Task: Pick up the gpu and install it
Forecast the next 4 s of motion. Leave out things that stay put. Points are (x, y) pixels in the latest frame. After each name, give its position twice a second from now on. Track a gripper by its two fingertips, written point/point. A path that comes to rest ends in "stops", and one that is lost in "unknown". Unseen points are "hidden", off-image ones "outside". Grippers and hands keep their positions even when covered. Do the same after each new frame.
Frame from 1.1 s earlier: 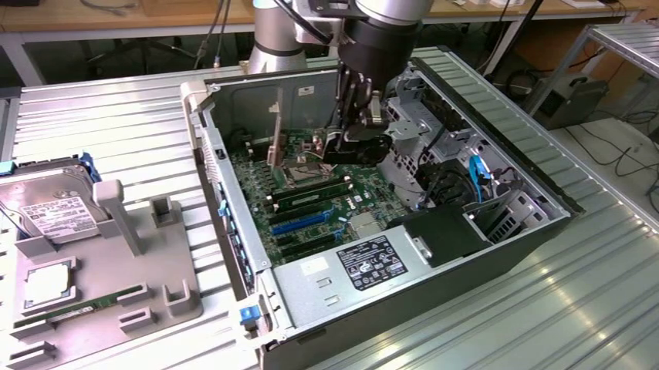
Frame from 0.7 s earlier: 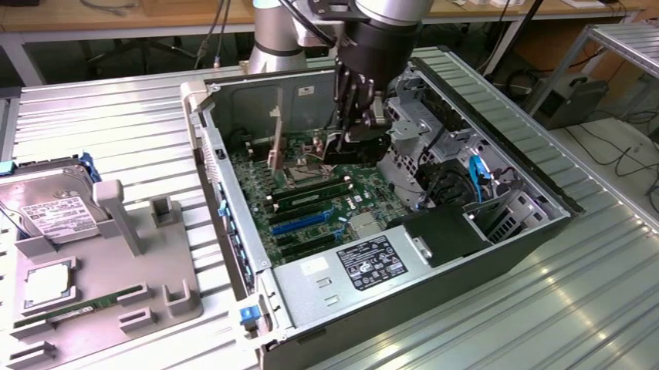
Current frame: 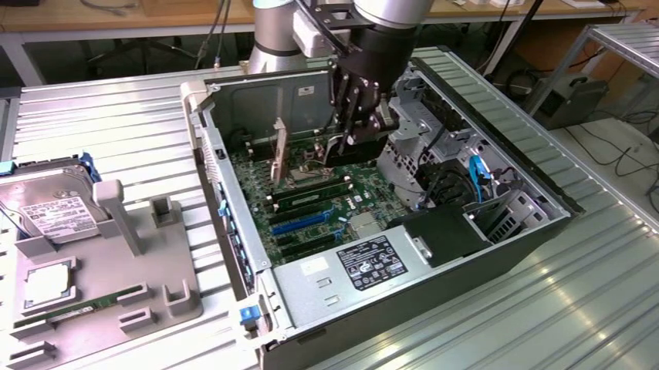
graphics card with metal bracket: (334, 151) (329, 156) (325, 166) (320, 173) (314, 179) (310, 186) (307, 190) (305, 194) (303, 198)
gripper: (393, 143)/(397, 151) (390, 147)/(395, 155) (385, 154)/(390, 162) (380, 161)/(384, 170) (372, 168)/(376, 176) (369, 172)/(373, 181) (366, 177)/(370, 186) (363, 182)/(367, 190) (361, 186)/(365, 194)

